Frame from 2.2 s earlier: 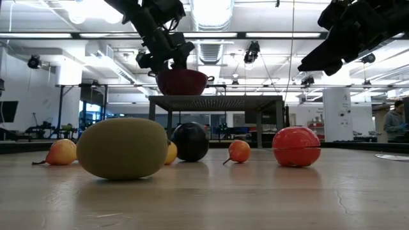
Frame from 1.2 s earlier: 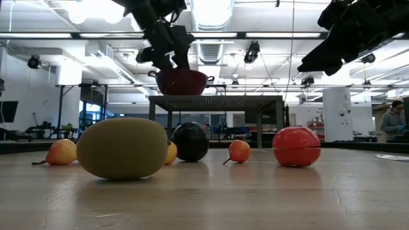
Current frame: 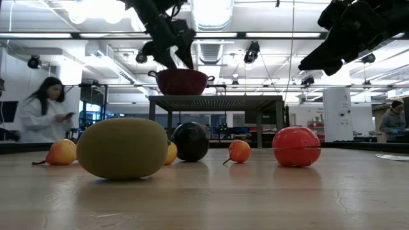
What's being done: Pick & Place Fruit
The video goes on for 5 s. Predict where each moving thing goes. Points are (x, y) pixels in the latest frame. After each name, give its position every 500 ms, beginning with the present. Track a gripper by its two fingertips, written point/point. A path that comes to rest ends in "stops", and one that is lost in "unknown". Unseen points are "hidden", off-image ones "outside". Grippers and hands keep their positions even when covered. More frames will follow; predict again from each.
brown kiwi: (122, 148) (122, 148) (122, 148) (122, 148) (122, 148) (122, 148) (120, 149) (118, 149) (120, 135) (133, 100) (175, 19)
robot's left gripper: (178, 71)/(192, 68) (190, 43)/(204, 36) (192, 36)/(202, 26) (185, 47)/(189, 39) (167, 58)/(169, 45) (143, 55)/(123, 19) (137, 112)/(103, 97) (139, 164)/(96, 178) (136, 163)/(106, 177) (153, 114)/(131, 110) (176, 26)/(190, 20)

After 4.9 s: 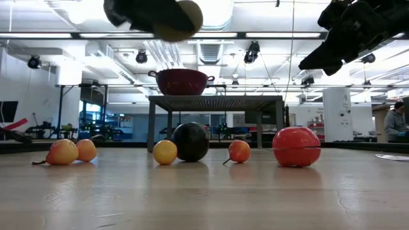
brown kiwi: (177, 20) (168, 13) (168, 41) (177, 51) (180, 59) (184, 66) hidden hidden hidden hidden hidden
robot's left gripper: (181, 34)/(192, 28) (166, 23)/(181, 19) (165, 47)/(179, 45) (170, 57)/(182, 55) (175, 62)/(186, 59) (180, 78)/(191, 76) (178, 77)/(192, 75) (179, 76)/(193, 73) (187, 62)/(200, 56) (193, 48)/(202, 38) (170, 42)/(170, 24)

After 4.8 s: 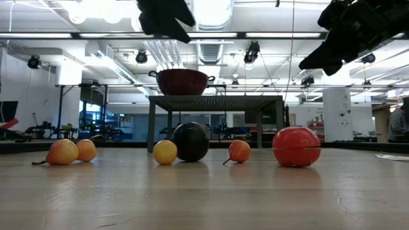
small yellow pear: (165, 152) (165, 152) (165, 152) (165, 152) (165, 152) (165, 152) (164, 152) (165, 143) (171, 98) (177, 54) (182, 33)
robot's left gripper: (188, 41)/(193, 25) (153, 52)/(149, 33) (151, 95)/(144, 85) (164, 132)/(162, 132) (167, 139)/(172, 143) (164, 153)/(170, 161) (165, 155)/(169, 161) (164, 156)/(166, 160) (157, 111)/(159, 114) (169, 26)/(178, 26) (187, 36)/(194, 33)

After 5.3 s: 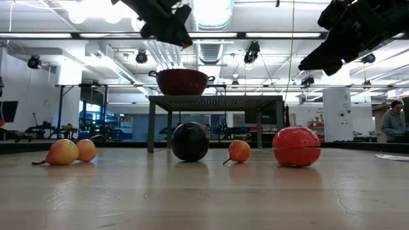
robot's left gripper: (185, 45)/(191, 43) (190, 63)/(196, 62) (190, 77)/(196, 77) (188, 83)/(194, 83) (187, 83)/(195, 83) (190, 77)/(198, 76) (190, 60)/(198, 58) (191, 37)/(198, 32) (193, 6)/outside (202, 9)/outside (176, 69)/(175, 66)

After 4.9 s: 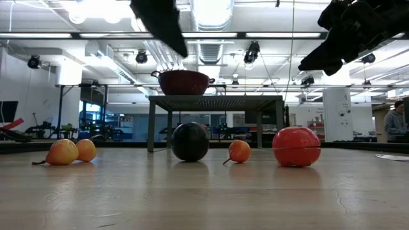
red-yellow pear: (61, 152) (61, 152) (61, 152) (61, 152) (61, 152) (61, 152) (61, 152) (61, 152) (59, 152) (57, 152) (53, 151)
robot's left gripper: (185, 57)/(185, 53) (119, 94)/(119, 94) (75, 108)/(76, 109) (63, 120)/(67, 125) (61, 138)/(66, 141) (57, 154)/(62, 159) (59, 159)/(63, 164) (63, 162)/(67, 166) (63, 163)/(66, 166) stops

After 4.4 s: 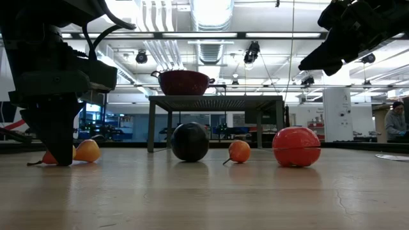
red-yellow pear: (58, 153) (53, 151) (49, 149) (68, 129) (123, 80) (178, 31) (189, 40) (194, 43) (194, 47) (191, 54) (190, 58)
robot's left gripper: (62, 163)/(66, 166) (61, 163)/(65, 165) (57, 157)/(60, 159) (56, 154)/(57, 156) (112, 101)/(111, 95) (183, 37)/(189, 34) (194, 39)/(202, 39) (194, 49)/(202, 50) (197, 43)/(204, 43) (193, 54)/(201, 54) (186, 66)/(193, 66)

